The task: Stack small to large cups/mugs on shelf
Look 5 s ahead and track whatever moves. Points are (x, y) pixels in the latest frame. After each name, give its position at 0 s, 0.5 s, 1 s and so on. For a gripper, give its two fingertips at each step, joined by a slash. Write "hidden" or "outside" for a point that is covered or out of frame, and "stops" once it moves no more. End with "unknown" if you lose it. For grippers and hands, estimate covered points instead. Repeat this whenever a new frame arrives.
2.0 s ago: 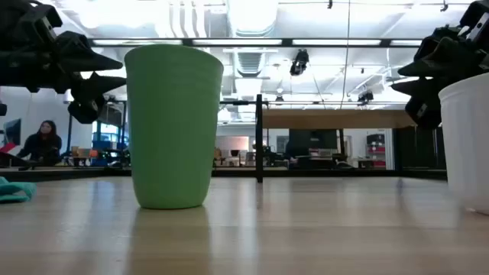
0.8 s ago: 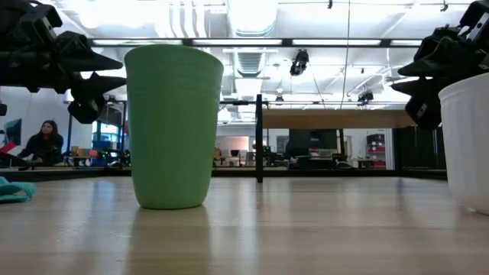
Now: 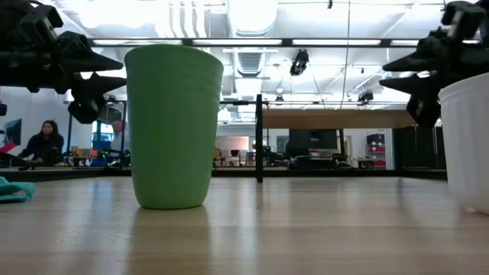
green plastic cup: (173, 125) (173, 125) (173, 125) (173, 125) (173, 125) (173, 125) (177, 125) (183, 124) (189, 124) (290, 60) (329, 46)
robot's left gripper: (124, 89)/(119, 77) (130, 98)/(130, 86) (134, 68)/(132, 56) (145, 20)/(143, 13) outside outside outside outside outside outside outside
robot's right gripper: (380, 70)/(378, 81) (376, 59)/(374, 70) outside/(374, 7) outside outside outside (207, 23)/(211, 41) (188, 62)/(194, 77) (203, 107)/(204, 109) (293, 45)/(293, 45) (342, 36)/(342, 36)

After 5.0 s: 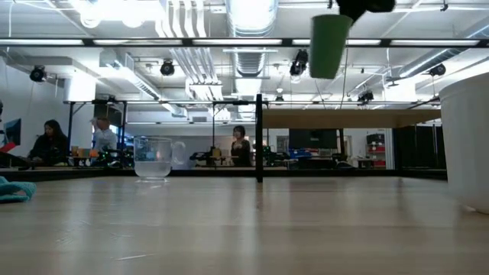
green plastic cup: (329, 46) (356, 61) (382, 77) (392, 84) stops
robot's left gripper: outside outside outside outside outside (188, 1)/outside (198, 29)/(201, 20) outside outside outside outside
robot's right gripper: (342, 36)/(342, 36) (386, 57)/(387, 57) (406, 69)/(406, 69) (405, 73)/(407, 73) (402, 70)/(409, 70) (377, 29)/(382, 32) outside outside outside/(441, 6) outside (487, 111)/(483, 116)

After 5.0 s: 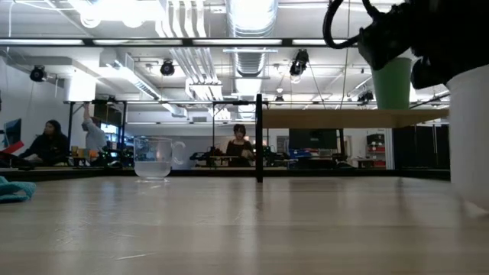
white mug: (481, 139) (479, 140) (479, 141) (473, 124) (465, 104) (432, 92) (337, 66) (330, 76) (334, 85) (346, 92) (346, 91)
robot's right gripper: (487, 111)/(483, 116) (478, 78)/(473, 87) (476, 74)/(469, 84) (482, 111)/(474, 117) (457, 102)/(457, 102) (422, 87)/(422, 87) (345, 61)/(345, 61) (329, 73)/(329, 73) (344, 83)/(344, 83) (351, 86)/(351, 86) (351, 86)/(352, 86)

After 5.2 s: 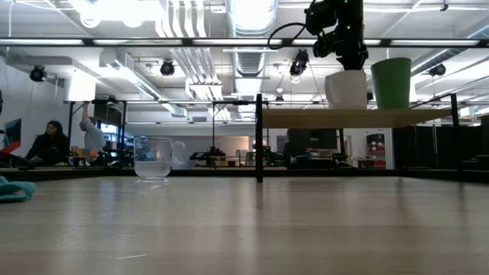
clear glass mug: (156, 157) (156, 157) (156, 157) (156, 157) (156, 157) (156, 157) (156, 157) (156, 157) (156, 157) (160, 157) (175, 116)
robot's left gripper: outside outside outside (178, 52)/(180, 46) (156, 98)/(166, 95) (157, 122)/(167, 122) (162, 132)/(172, 131) (165, 124)/(174, 123) (161, 138)/(170, 138) (162, 148)/(162, 148) (149, 122)/(149, 122)
robot's right gripper: (351, 86)/(352, 86) (346, 78)/(346, 78) (324, 20)/(326, 22) outside outside outside stops

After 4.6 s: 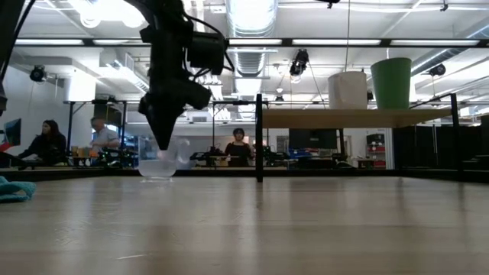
clear glass mug: (160, 157) (178, 105) (221, 44) (262, 42) (277, 66) (278, 78) (278, 87) (280, 88) (281, 89) stops
robot's left gripper: (161, 146)/(161, 146) (153, 109)/(153, 109) (214, 18)/(214, 18) (258, 30)/(258, 30) (280, 59)/(280, 59) (279, 63)/(279, 63) (279, 73)/(279, 73) (281, 79)/(281, 79) (282, 79)/(284, 77) (292, 71)/(294, 69) (291, 72)/(294, 69)
robot's right gripper: outside outside (314, 9)/(315, 11) outside outside (361, 7)/(362, 9) (358, 7)/(359, 8) stops

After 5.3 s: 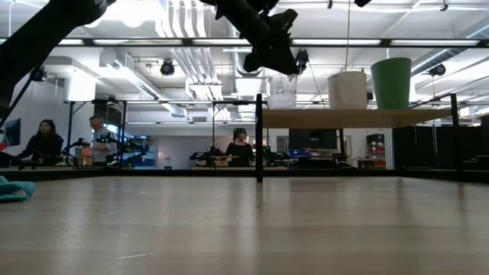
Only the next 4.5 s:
robot's left gripper: (291, 72)/(294, 69) (289, 76)/(292, 73) (297, 71)/(299, 68) (307, 44)/(309, 39) outside outside outside outside outside (122, 22)/(120, 14)
robot's right gripper: (357, 6)/(358, 7) (356, 6)/(358, 7) (356, 5)/(358, 7) (357, 5)/(358, 6) outside outside outside/(411, 3) outside outside outside

